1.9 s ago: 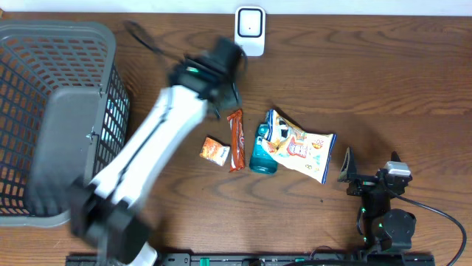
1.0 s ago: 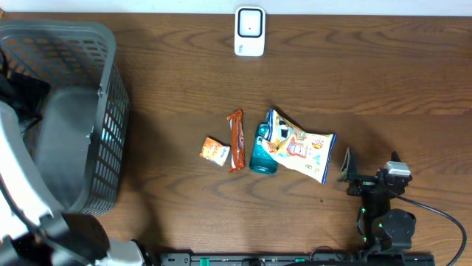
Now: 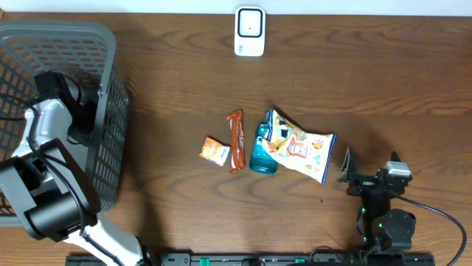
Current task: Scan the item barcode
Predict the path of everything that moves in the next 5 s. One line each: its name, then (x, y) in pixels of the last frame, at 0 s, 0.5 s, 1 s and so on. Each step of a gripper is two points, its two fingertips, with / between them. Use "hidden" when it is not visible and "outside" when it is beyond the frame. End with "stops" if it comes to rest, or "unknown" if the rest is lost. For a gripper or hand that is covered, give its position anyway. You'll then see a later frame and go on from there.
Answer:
light teal wipes packet: hidden (78, 109) (74, 90) (203, 139) (199, 144) (211, 142) (223, 141) (228, 140) stops
small orange packet: (215, 151) (215, 151) (215, 151) (215, 151) (217, 151) (235, 144) (246, 145) (250, 145) stops
red-brown snack bar: (236, 140) (236, 140) (236, 140) (236, 140) (236, 140) (249, 145) (258, 149) (261, 150) stops
blue mouthwash bottle: (265, 146) (265, 146) (265, 146) (265, 146) (265, 146) (267, 147) (275, 151) stops
white and yellow snack bag: (299, 146) (299, 146) (299, 146) (299, 146) (299, 146) (301, 147) (309, 150) stops
robot's left gripper: (107, 132)/(112, 123) (76, 119)/(77, 117) (89, 106)/(91, 103) (191, 148)/(193, 146) (186, 156)/(188, 153) (218, 144)/(220, 143) (203, 126)/(232, 113) (119, 19)/(172, 4) (117, 39)/(174, 47) (141, 89)/(194, 111) (107, 125)/(158, 137)

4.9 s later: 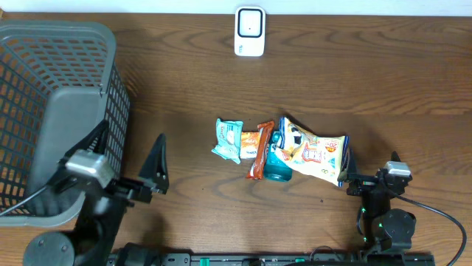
robot's left gripper: (110, 121)/(162, 133) (71, 163)/(121, 176) (62, 187)/(112, 205) (22, 198)/(74, 211) (46, 177)/(94, 183) (110, 156)/(152, 158) (118, 162)/(158, 161) (108, 168)/(148, 161) (116, 170)/(155, 164) (136, 157)/(172, 158) (139, 156)/(175, 158)
robot's right gripper: (352, 148)/(392, 153) (352, 148)/(392, 153) (352, 148)/(392, 153) (352, 148)/(392, 153) (352, 148)/(392, 153) (352, 148)/(392, 153) (352, 148)/(392, 153) (348, 149)/(388, 152) (327, 159)/(363, 152) (327, 160)/(362, 153) (323, 162)/(358, 153)

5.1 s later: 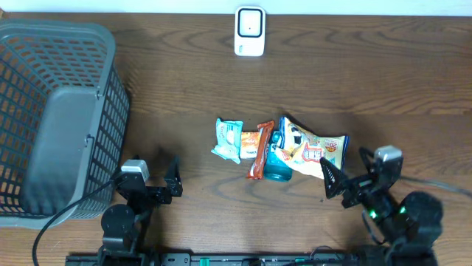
white and yellow snack bag: (312, 151) (312, 151) (312, 151) (313, 151) (317, 148) (307, 148) (276, 154) (246, 160) (245, 136) (257, 125) (267, 136)
robot's right gripper: (324, 158)/(358, 150) (301, 144)/(322, 137) (290, 151)/(325, 146) (294, 153)/(328, 144) (295, 173)/(324, 155) (318, 157)/(318, 157) (282, 153)/(283, 152) (246, 176)/(246, 176) (240, 164)/(240, 164) (256, 134)/(256, 134) (258, 141)/(258, 141)

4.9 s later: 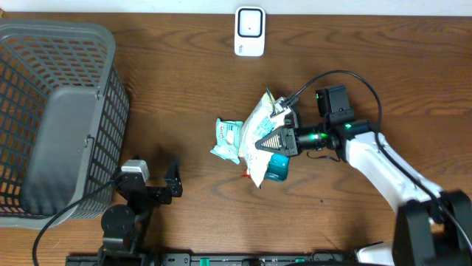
red-brown snack bar: (259, 150) (259, 150) (267, 147) stops
blue mouthwash bottle: (278, 152) (279, 152) (290, 143) (294, 140) stops
white and yellow snack bag: (264, 137) (280, 135) (297, 129) (298, 123) (295, 117) (288, 100) (268, 78) (251, 58) (234, 30) (224, 30) (242, 31)
robot's right gripper: (257, 144)/(258, 144) (282, 139)/(282, 139) (308, 136)/(308, 136) (308, 131)/(308, 131) (300, 119)/(300, 119) (300, 97)/(300, 97) (273, 77)/(273, 76) (268, 48)/(268, 47) (254, 28)/(255, 28) (245, 31)/(245, 31) (270, 44)/(270, 43)

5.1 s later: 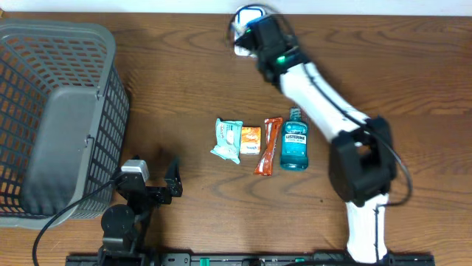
red-brown snack bar: (269, 146) (269, 146) (269, 146) (269, 146) (269, 146) (269, 146) (269, 146) (269, 146) (268, 146) (266, 149) (260, 149)
blue mouthwash bottle: (294, 140) (294, 140) (294, 140) (294, 140) (294, 140) (294, 140) (294, 140) (302, 142) (295, 139) (286, 138) (282, 138)
white and yellow snack bag: (247, 31) hidden (465, 144) (470, 138) hidden hidden (471, 136) stops
robot's right gripper: (283, 42)/(284, 42) (421, 49)/(421, 48) outside outside (360, 48)/(392, 66) (286, 122)/(320, 122) (285, 132)/(314, 130) (295, 142)/(313, 141) (290, 142)/(299, 140) (279, 145)/(287, 143) (268, 147)/(287, 140)

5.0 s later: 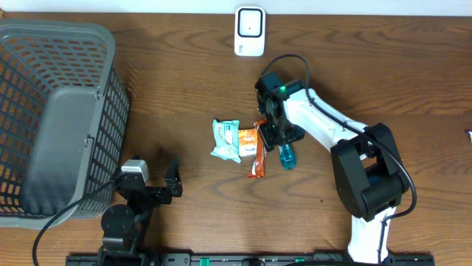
red-brown snack bar: (260, 149) (259, 146) (259, 141) stops
robot's right gripper: (268, 147)/(287, 140) (262, 136)/(285, 128) (267, 126)/(285, 119) (260, 123)/(292, 112) (262, 114)/(298, 105) (273, 106)/(315, 96) (274, 108)/(316, 99) (294, 121)/(339, 113) (329, 127)/(382, 126) (293, 127)/(335, 123) (272, 143)/(306, 137)

